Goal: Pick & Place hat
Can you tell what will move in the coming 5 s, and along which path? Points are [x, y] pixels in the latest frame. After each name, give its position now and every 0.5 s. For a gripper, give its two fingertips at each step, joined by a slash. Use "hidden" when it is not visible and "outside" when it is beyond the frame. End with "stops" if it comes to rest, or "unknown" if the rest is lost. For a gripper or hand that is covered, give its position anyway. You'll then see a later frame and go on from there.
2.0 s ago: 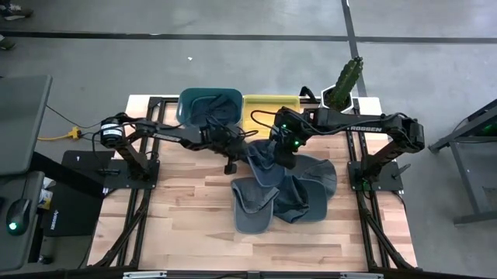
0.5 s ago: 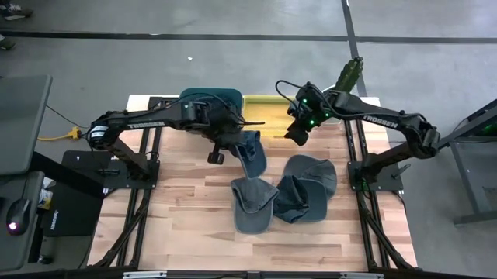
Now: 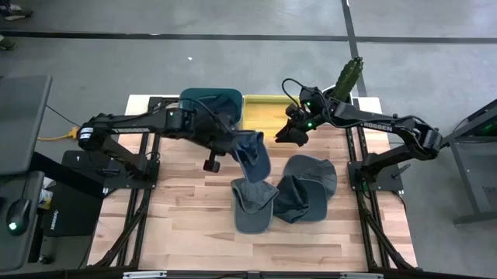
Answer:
robot's right gripper: [276, 140]/[276, 136] [273, 140]/[273, 136] [266, 139]/[267, 136] [264, 135]/[264, 131] [260, 134]/[261, 132] [251, 134]/[251, 131] [252, 139]/[253, 136] [252, 138]/[253, 135] [253, 138]/[255, 136] stops

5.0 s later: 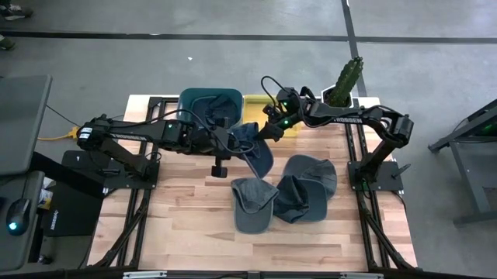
blue denim cap: [251, 147] [247, 144] [238, 127] [247, 83] [263, 59] [272, 49] [271, 51] [275, 48] [275, 49] [271, 55] [267, 60]
robot's left gripper: [240, 146]/[240, 147] [228, 126]/[231, 138] [196, 103]/[204, 110] [197, 104]/[205, 106] [224, 98]/[231, 101] [241, 96]/[244, 102] [249, 91]/[253, 99] [253, 93]/[258, 100] [251, 91]/[256, 98] [251, 85]/[257, 92] [256, 81]/[263, 88]
robot's right gripper: [254, 139]/[254, 139] [253, 134]/[253, 134] [250, 117]/[250, 117] [263, 80]/[263, 80] [280, 61]/[280, 61] [291, 53]/[291, 53] [289, 54]/[289, 54] [292, 51]/[292, 51] [294, 54]/[294, 54] [289, 59]/[289, 59] [283, 63]/[283, 63]

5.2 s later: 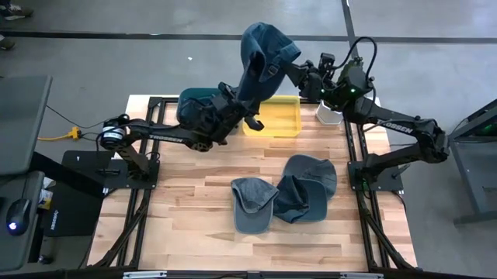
blue denim cap: [266, 62] [265, 62] [264, 61] [264, 62] [264, 64] [264, 64] [265, 64] [253, 59] [247, 48] [222, 50] [217, 67]
robot's left gripper: [257, 79]/[263, 86] [257, 77]/[263, 84] [256, 76]/[263, 83] [254, 74]/[262, 81] [254, 74]/[256, 76] [253, 74]/[253, 74] [252, 73]/[252, 73] [244, 68]/[244, 68] [239, 52]/[239, 52] [215, 54]/[215, 54] [211, 69]/[211, 69]
robot's right gripper: [280, 65]/[280, 65] [276, 67]/[276, 67] [273, 70]/[273, 70] [272, 74]/[272, 74] [271, 76]/[271, 76] [270, 78]/[270, 78] [272, 85]/[273, 78] [283, 94]/[284, 86] [305, 97]/[308, 89] [315, 104]/[319, 95] [315, 101]/[319, 93]

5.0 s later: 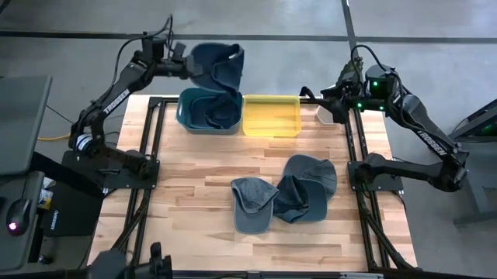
blue denim cap: [217, 67] [208, 88] [207, 93] [212, 99] [213, 102] [216, 108] stops
robot's left gripper: [211, 69]/[211, 69] [199, 88]/[199, 88] [206, 91]/[206, 91] [211, 96]/[211, 96] [210, 96]/[211, 96] [206, 97]/[210, 95] [200, 80]/[202, 79] [212, 95]/[212, 95] [207, 103]/[207, 103] [201, 112]/[201, 112] [203, 107]/[203, 107]

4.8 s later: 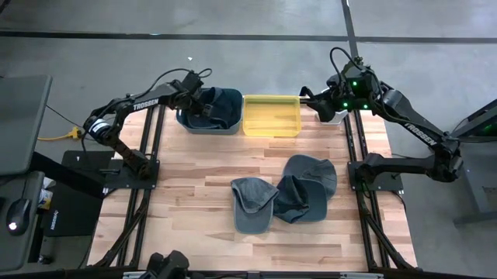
robot's left gripper: [202, 111]/[202, 111] [202, 100]/[202, 100] [213, 112]/[213, 112] [231, 129]/[231, 129] [242, 146]/[242, 146] [249, 167]/[249, 167] [249, 179]/[249, 179] [253, 182]/[253, 182] stops
robot's right gripper: [306, 104]/[312, 98] [306, 105]/[311, 99] [308, 115]/[313, 108] [313, 138]/[314, 130] [317, 166]/[315, 157] [311, 181]/[308, 172] [301, 177]/[301, 168] [297, 188]/[297, 179] [294, 190]/[294, 182] [288, 186]/[291, 178] [287, 190]/[290, 183]

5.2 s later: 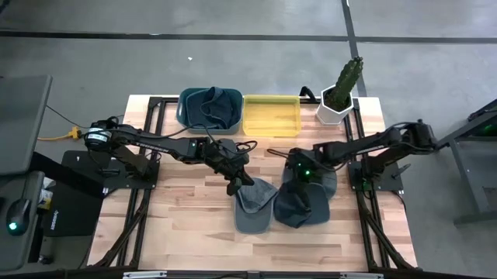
dark teal cap: [301, 204] [303, 207] [301, 209] [303, 201] [304, 185] [299, 159] [297, 122] [294, 85] [289, 61] [291, 53] [290, 47]
robot's left gripper: [253, 185]/[253, 185] [253, 185]/[253, 185] [253, 185]/[253, 185] [253, 186]/[253, 186] [254, 179]/[254, 179] [246, 161]/[246, 161] [248, 145]/[248, 145] [256, 123]/[256, 123] [257, 109]/[257, 110] [257, 95]/[262, 107] [258, 76]/[267, 90]
robot's right gripper: [287, 192]/[291, 186] [289, 193]/[291, 189] [289, 191]/[289, 191] [294, 187]/[294, 187] [289, 168]/[289, 167] [294, 145]/[295, 145] [301, 110]/[302, 110] [312, 76]/[312, 76] [313, 57]/[313, 57] [322, 49]/[322, 49] [312, 46]/[312, 46]

